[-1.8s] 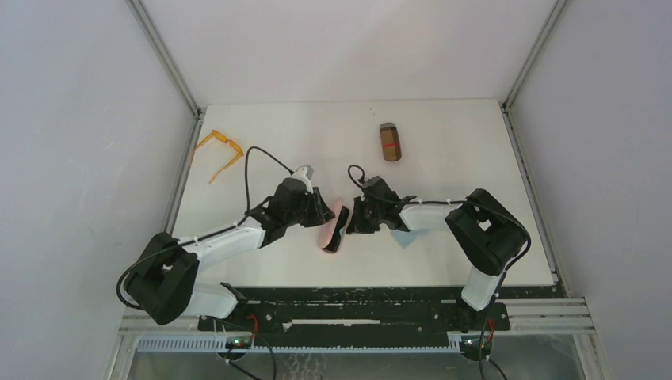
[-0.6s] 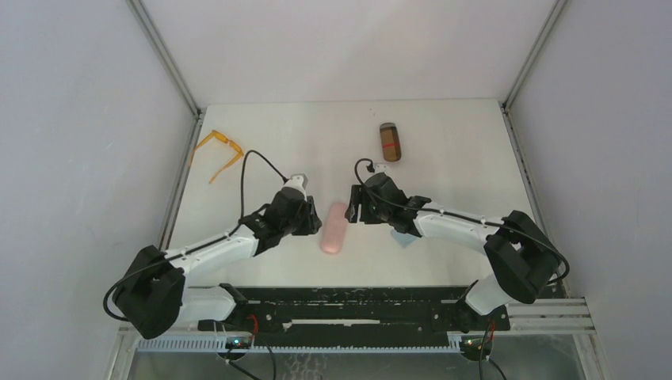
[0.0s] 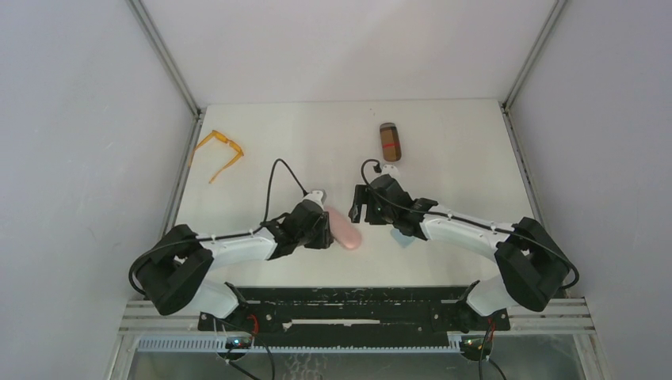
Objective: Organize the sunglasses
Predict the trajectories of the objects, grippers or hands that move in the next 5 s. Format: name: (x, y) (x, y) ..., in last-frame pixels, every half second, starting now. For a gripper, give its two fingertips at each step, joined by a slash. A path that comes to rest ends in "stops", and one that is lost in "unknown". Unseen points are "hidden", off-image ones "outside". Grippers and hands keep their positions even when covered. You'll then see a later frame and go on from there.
pink glasses case: (342, 228) (340, 229) (340, 227) (341, 225) (344, 205) (361, 157) stops
left gripper: (332, 242)/(330, 230) (322, 246)/(320, 235) (306, 245)/(301, 232) (300, 246)/(295, 232) (296, 246)/(290, 232) (293, 249)/(288, 234) (294, 249)/(288, 234) (294, 249)/(287, 231) stops
right gripper: (351, 218)/(369, 222) (338, 233)/(352, 228) (338, 240)/(354, 229) (335, 237)/(351, 225) (336, 214)/(354, 205) (347, 162)/(371, 161) (346, 163)/(375, 161) (375, 126)/(399, 126) (375, 144)/(402, 142) (378, 146)/(403, 144) (381, 147)/(404, 145)

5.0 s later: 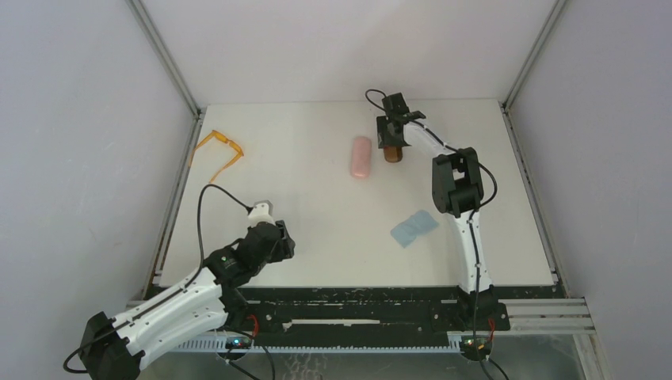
brown plaid glasses case: (392, 143) (374, 169) (356, 195) (341, 218) (342, 226) (342, 234) stops
left gripper: (294, 249)/(286, 229) (295, 244)/(282, 229) (295, 238)/(279, 229) (295, 234)/(275, 228) (291, 234)/(270, 223) (287, 233)/(264, 218) (297, 233)/(279, 210) (320, 233)/(309, 204) (346, 237)/(327, 224) (358, 239)/(335, 234) (357, 239)/(334, 236)
right gripper: (381, 147)/(404, 145) (366, 174)/(386, 169) (351, 201)/(369, 194) (337, 225)/(354, 216) (334, 235)/(354, 230) (330, 244)/(355, 243) (350, 239)/(373, 241) (385, 224)/(403, 230) (395, 220)/(413, 231) stops

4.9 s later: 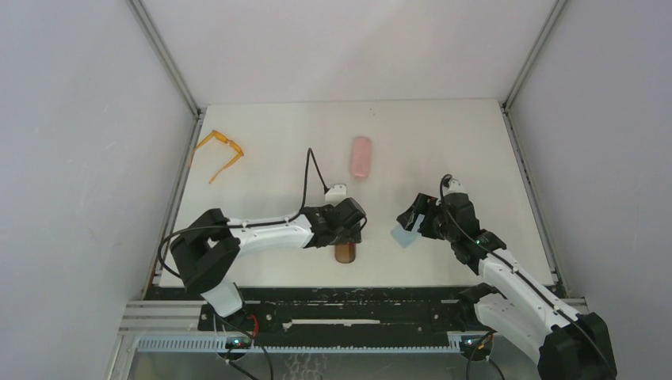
brown plaid glasses case: (344, 237) (342, 237) (340, 231) (341, 215) (344, 228) (348, 235) (350, 235) (353, 221) (354, 212) (363, 207) (366, 207)
left gripper: (357, 239)/(334, 236) (355, 239)/(331, 236) (353, 234)/(329, 231) (349, 222)/(330, 211) (345, 242)/(338, 222) (347, 250)/(341, 228) (348, 248)/(342, 228) (351, 231)/(341, 218) (353, 221)/(339, 211) (345, 213)/(323, 202) (321, 212)/(292, 202)
right gripper: (398, 219)/(417, 232) (397, 219)/(417, 232) (397, 217)/(417, 232) (386, 217)/(404, 207) (357, 242)/(359, 217) (354, 242)/(359, 217) (356, 239)/(361, 221) (358, 223)/(368, 210) (359, 212)/(371, 203) (365, 207)/(379, 199) (363, 206)/(376, 198)

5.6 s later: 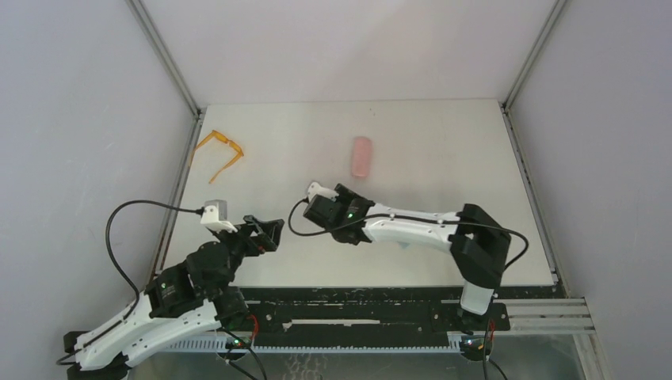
brown plaid glasses case: (353, 214) (353, 221) (350, 227) (348, 230) (348, 230) (347, 229) (343, 213) (339, 196) stops
left gripper: (284, 222)/(253, 217) (280, 222)/(247, 218) (282, 222)/(251, 217) (298, 225)/(270, 216) (304, 226)/(275, 215) (304, 226)/(273, 215) (298, 222)/(270, 214) (293, 221)/(269, 210) (291, 217)/(268, 204) (283, 202)/(267, 179) (284, 191)/(266, 170)
right gripper: (342, 212)/(351, 200) (342, 219)/(344, 201) (347, 219)/(351, 193) (365, 236)/(370, 215) (364, 240)/(363, 223) (369, 239)/(365, 223) (369, 221)/(366, 207) (367, 201)/(365, 190) (367, 191)/(372, 186) (377, 167)/(404, 181) (384, 173)/(418, 187)

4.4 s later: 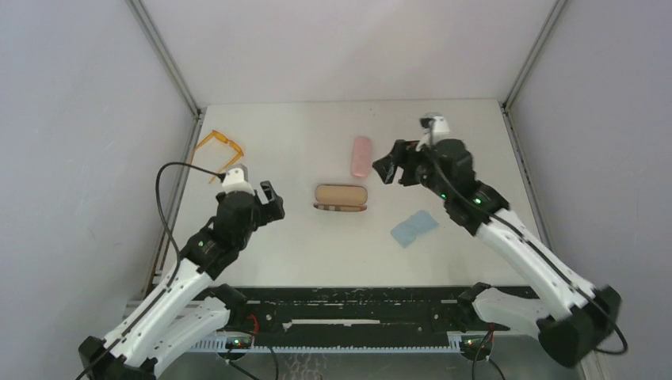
light blue cleaning cloth: (414, 229) (414, 229) (414, 229) (414, 229) (414, 229) (414, 229) (414, 229) (404, 229) (386, 242) (366, 260) (362, 264)
left gripper: (282, 205)/(267, 182) (285, 192)/(268, 169) (280, 188)/(260, 173) (288, 196)/(269, 181) (291, 203)/(273, 188) (293, 202)/(276, 189) (294, 202)/(276, 189) (294, 202)/(275, 189) (292, 209)/(269, 197) (288, 218)/(261, 209) (291, 223)/(263, 212)
right gripper: (375, 166)/(400, 181) (386, 170)/(420, 185) (376, 185)/(411, 198) (397, 220)/(419, 226) (393, 230)/(411, 228) (387, 228)/(404, 226) (392, 230)/(402, 227) (388, 230)/(395, 228) (383, 244)/(389, 242) (379, 264)/(384, 261) (376, 257)/(385, 256)

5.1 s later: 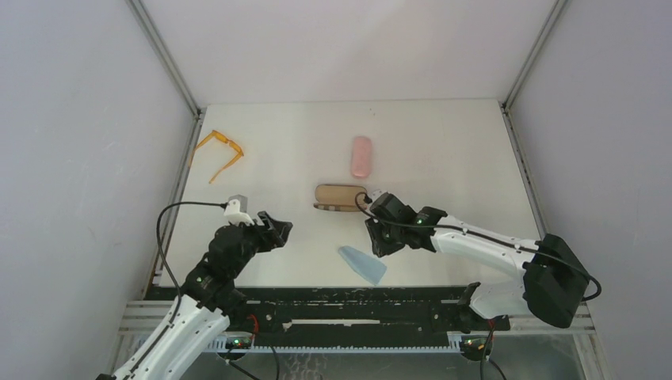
left gripper: (292, 224)/(264, 212) (297, 229)/(270, 213) (304, 236)/(278, 218) (315, 240)/(288, 220) (311, 237)/(282, 219) (306, 233)/(277, 217) (309, 235)/(284, 218) (332, 240)/(319, 215) (364, 243)/(367, 216) (367, 245)/(368, 230) (365, 246)/(364, 234)
right gripper: (376, 254)/(385, 253) (378, 263)/(388, 260) (380, 266)/(387, 263) (372, 259)/(378, 259) (366, 270)/(372, 270) (363, 281)/(369, 279) (376, 253)/(386, 253) (380, 246)/(389, 249) (393, 247)/(404, 252) (399, 246)/(410, 253) (399, 246)/(411, 253)

